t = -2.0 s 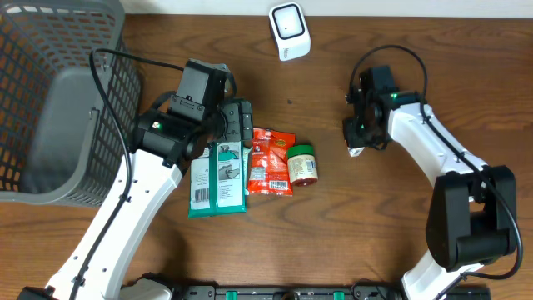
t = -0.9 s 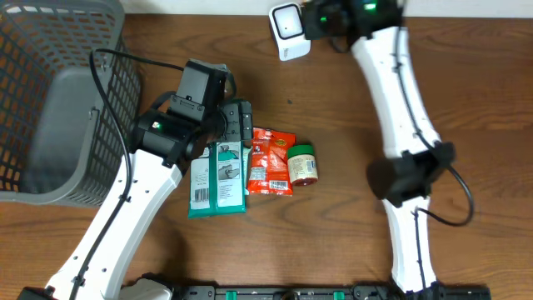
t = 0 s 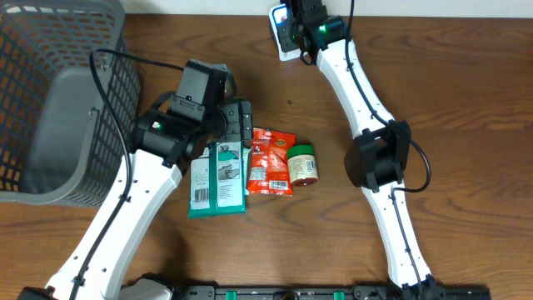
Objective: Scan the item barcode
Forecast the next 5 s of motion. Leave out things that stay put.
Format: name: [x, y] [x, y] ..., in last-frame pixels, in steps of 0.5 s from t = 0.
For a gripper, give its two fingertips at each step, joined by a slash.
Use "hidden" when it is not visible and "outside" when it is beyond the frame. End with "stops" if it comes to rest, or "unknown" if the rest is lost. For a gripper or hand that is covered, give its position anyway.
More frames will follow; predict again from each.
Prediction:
small orange and white box: hidden [315, 48] [426, 57] [452, 105] [471, 143] [459, 141] stops
right gripper: [282, 41]/[298, 37] [306, 47]/[323, 43] [418, 50]/[437, 52] [441, 94]/[460, 100] [456, 128]/[478, 137] [435, 118]/[472, 133] [378, 123]/[419, 128] [311, 132]/[353, 124] [272, 157]/[310, 140] [273, 167]/[310, 148] [284, 160]/[324, 150]

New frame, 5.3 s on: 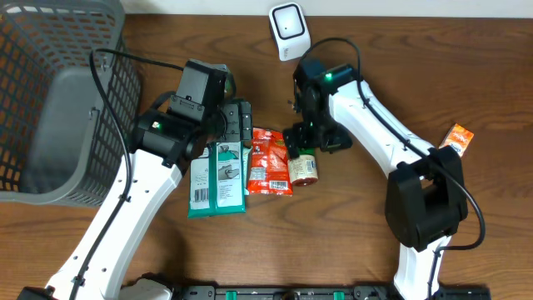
small jar with green lid: [302, 165] [303, 165] [304, 166] [305, 165] [305, 164] [306, 163] [306, 163] [305, 163] [305, 163] [307, 163] [312, 161]
right gripper: [291, 157]/[333, 151] [293, 164]/[326, 160] [294, 164]/[320, 161] [295, 163]/[327, 160] [297, 161]/[333, 160] [296, 160]/[335, 160] [294, 162]/[331, 162] [292, 163]/[327, 164] [293, 163]/[324, 164] [295, 163]/[323, 164] [299, 161]/[327, 161]

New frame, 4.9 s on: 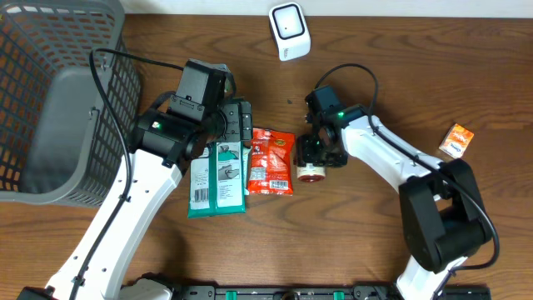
small jar with green lid: [311, 163] [319, 150] hidden hidden hidden hidden hidden hidden hidden [335, 113] [333, 115]
right gripper: [297, 163]/[326, 164] [305, 151]/[334, 150] [310, 131]/[340, 128] [317, 117]/[346, 114] [321, 116]/[349, 113] [321, 116]/[349, 112] [320, 115]/[348, 112] [318, 115]/[346, 112] [315, 116]/[348, 113] [313, 115]/[359, 112] [342, 99]/[385, 107]

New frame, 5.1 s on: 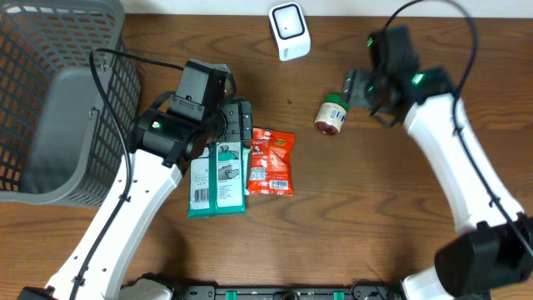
small jar with green lid: [332, 115] [330, 114] [332, 115] [333, 116] [334, 116] [338, 118] [323, 100] stops
right gripper: [346, 97]/[388, 107] [322, 96]/[366, 110] [314, 105]/[352, 121] [319, 105]/[351, 120] [323, 104]/[350, 116] [326, 108]/[354, 115] [337, 111]/[366, 115] [331, 111]/[380, 111] [324, 87]/[371, 92] [311, 83]/[354, 104] [305, 80]/[347, 114]

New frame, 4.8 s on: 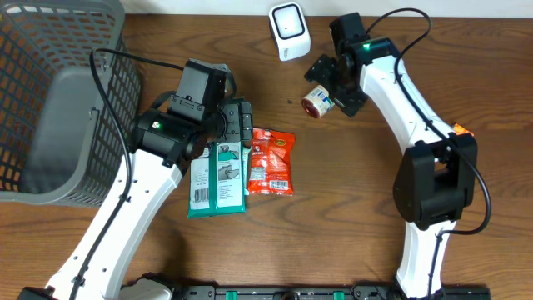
small jar with green lid: [321, 100] [321, 101] [323, 103] [326, 107] [326, 107] [325, 106] [325, 106] [329, 112] [332, 119] [326, 133] [329, 135]
right gripper: [306, 78]/[348, 113] [302, 84]/[345, 115] [304, 95]/[342, 116] [309, 102]/[345, 116] [311, 95]/[350, 107] [312, 84]/[354, 95] [315, 87]/[351, 98] [318, 96]/[347, 106] [321, 102]/[349, 110] [311, 118]/[342, 121] [312, 122]/[344, 123]

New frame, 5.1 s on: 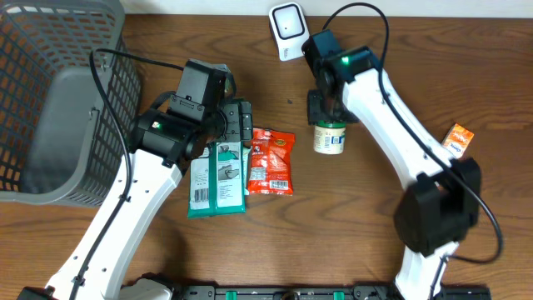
small jar with green lid: [330, 135] [328, 153] [327, 169] [328, 176] stops
right gripper: [313, 122]/[346, 122] [314, 145]/[344, 143] [313, 164]/[345, 160] [309, 164]/[355, 158] [308, 161]/[355, 154] [309, 169]/[354, 164] [309, 174]/[352, 170] [308, 177]/[350, 173] stops

